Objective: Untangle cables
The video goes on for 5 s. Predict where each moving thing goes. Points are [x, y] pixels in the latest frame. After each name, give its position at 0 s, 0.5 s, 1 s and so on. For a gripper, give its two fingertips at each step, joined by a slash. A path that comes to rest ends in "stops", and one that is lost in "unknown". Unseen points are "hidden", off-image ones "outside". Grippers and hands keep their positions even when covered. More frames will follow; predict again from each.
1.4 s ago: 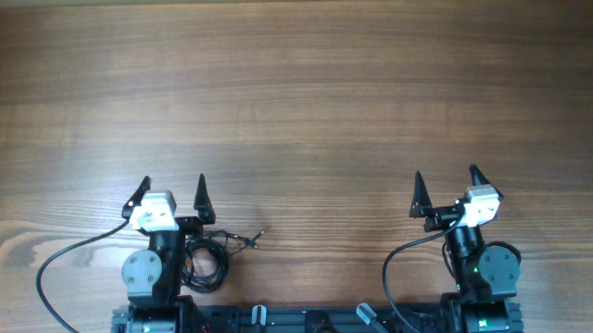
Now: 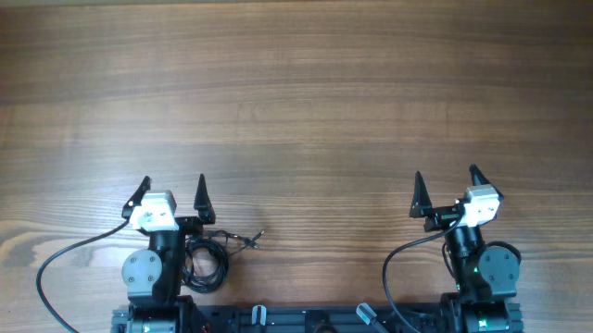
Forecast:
robot's left gripper: [149, 177]/[200, 175] [154, 176]/[204, 176] [177, 170]/[224, 180] [224, 171]/[259, 194] [199, 184]/[233, 213] [193, 206]/[225, 236] [202, 219]/[233, 247] [221, 212]/[253, 235] [215, 223]/[248, 245] [212, 222]/[246, 244] [202, 226]/[237, 247]

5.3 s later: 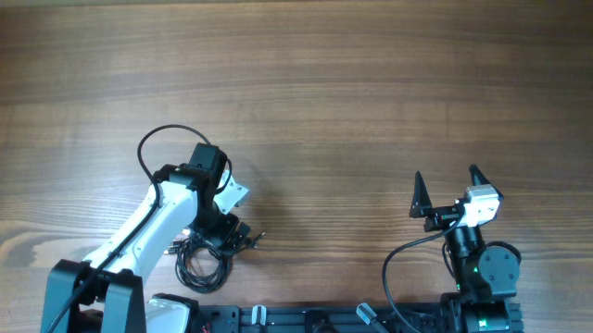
tangled black cable bundle: [208, 257] [209, 249] [210, 241] [226, 208] [264, 135] [284, 135] [297, 141] [310, 147] [313, 156] [331, 179] [342, 187]
robot's left gripper: [201, 226]/[237, 247] [204, 229]/[232, 245] [216, 236]/[217, 236] [241, 164]/[241, 164] [255, 121]/[255, 122] [280, 111]/[280, 111] [297, 108]/[297, 108] [309, 119]/[309, 119] [313, 131]/[313, 131] [336, 158]/[336, 158] [349, 171]/[349, 171]
robot's right gripper: [418, 173]/[470, 166] [418, 173]/[470, 166] [418, 173]/[470, 166] [418, 173]/[470, 166] [418, 173]/[470, 166] [418, 173]/[470, 166] [418, 173]/[470, 166] [419, 173]/[469, 166] [396, 178]/[440, 152] [357, 191]/[371, 152] [358, 176]/[370, 146]

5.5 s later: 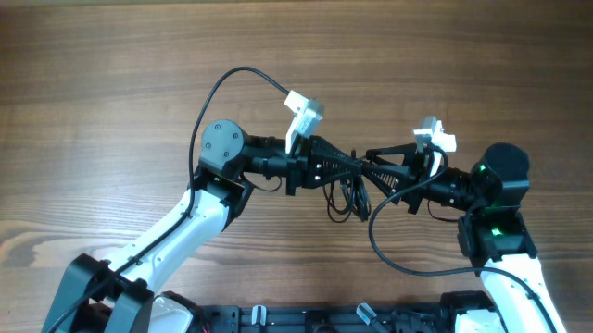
tangled black cable bundle: [350, 191] [357, 186] [359, 181] [367, 176] [374, 171] [378, 166] [366, 165] [355, 166] [354, 163] [353, 165] [349, 169]
robot's left gripper: [361, 170]/[360, 170] [369, 170]/[369, 170] [369, 165]/[369, 165] [369, 163]/[369, 163] [367, 151]/[367, 151] [355, 139]/[355, 139] [358, 164]/[359, 165] [356, 161]/[358, 163] [351, 157]/[367, 183] [328, 141]/[343, 169] [338, 153]/[351, 186]
robot's right gripper: [361, 167]/[367, 154] [370, 151]/[370, 150] [380, 142]/[381, 142] [387, 144]/[388, 144] [396, 141]/[397, 141] [404, 142]/[405, 142] [392, 138]/[393, 138] [377, 145]/[377, 144] [376, 146]/[377, 145] [376, 146]/[377, 146] [370, 147]/[371, 147]

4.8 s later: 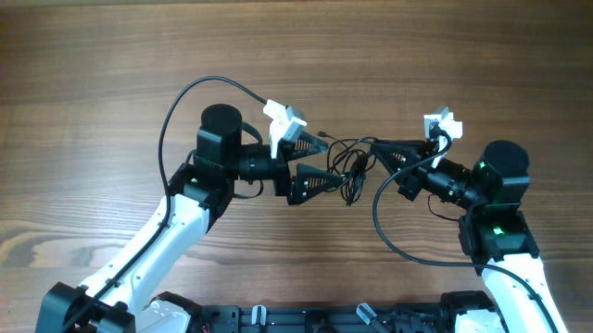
tangled black cable bundle: [351, 168] [343, 171] [333, 174] [327, 178] [325, 181] [323, 185] [331, 195] [336, 200] stops
robot's left gripper: [329, 148]/[341, 181] [355, 177]/[355, 178] [329, 157]/[329, 157] [321, 151]/[321, 151] [273, 171]/[314, 169] [250, 187]/[293, 185] [276, 176]/[316, 187] [307, 198]/[342, 223] [324, 212]/[350, 239] [333, 206]/[354, 244] [341, 205]/[355, 236]
robot's right gripper: [373, 145]/[374, 144] [372, 149]/[373, 148] [382, 148]/[383, 148] [373, 147]/[403, 141] stops

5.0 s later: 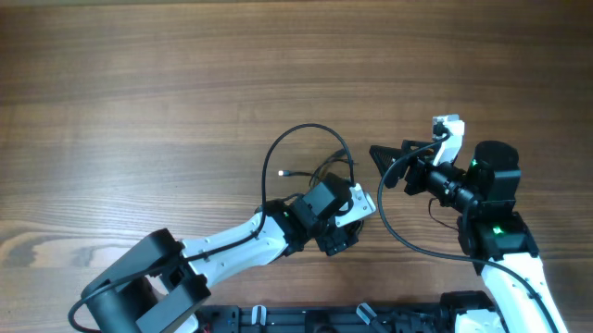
tangled black cable bundle: [336, 200] [336, 200] [346, 198] [303, 148] [306, 136] [315, 129] [319, 127] [323, 122] [322, 118] [326, 122] [338, 138]
robot's left gripper: [341, 205]/[355, 236] [347, 214]/[352, 226] [359, 200]/[359, 200] [312, 135]/[312, 135] [305, 110]/[306, 110] [315, 94]/[316, 95] [327, 98]/[328, 99] [322, 86]/[322, 86] [340, 95]/[341, 95] [295, 95]/[295, 95] [278, 164]/[279, 165]
robot's right gripper: [372, 149]/[403, 144] [372, 149]/[403, 144] [372, 149]/[403, 144] [370, 142]/[395, 135] [385, 110]/[390, 117] [373, 107]/[371, 124] [358, 115]/[354, 130] [349, 124]/[345, 139] [344, 131]/[344, 132] [354, 124]/[354, 125] [367, 119]/[366, 119]

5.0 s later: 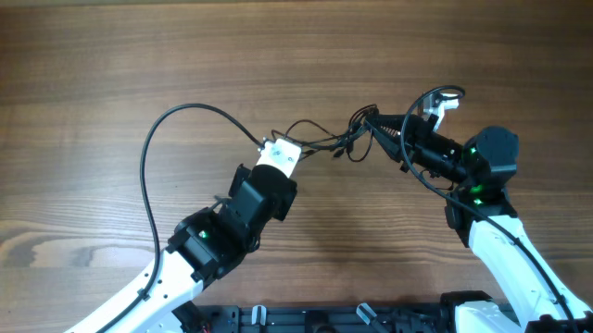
tangled black cable bundle: [338, 138] [335, 138] [344, 127] [345, 131] [346, 142] [347, 154] [352, 159] [350, 155] [346, 151] [345, 155] [347, 163]
robot's left gripper: [278, 164]/[279, 165] [280, 136]/[326, 161] [311, 120]/[355, 151] [327, 132]/[356, 161] [326, 124]/[348, 150] [345, 138]/[360, 158] [361, 153]/[368, 163] [347, 148]/[348, 148] [340, 137]/[340, 137] [318, 136]/[318, 136] [336, 203]/[337, 203]
robot's right gripper: [367, 119]/[366, 119] [367, 119]/[366, 119] [367, 118]/[367, 118] [366, 138]/[366, 137] [365, 146]/[365, 145] [364, 151]/[364, 150] [364, 152]/[364, 151] [364, 147]/[364, 147] [374, 126]/[373, 126] [375, 120]/[375, 120] [376, 119]/[376, 119]

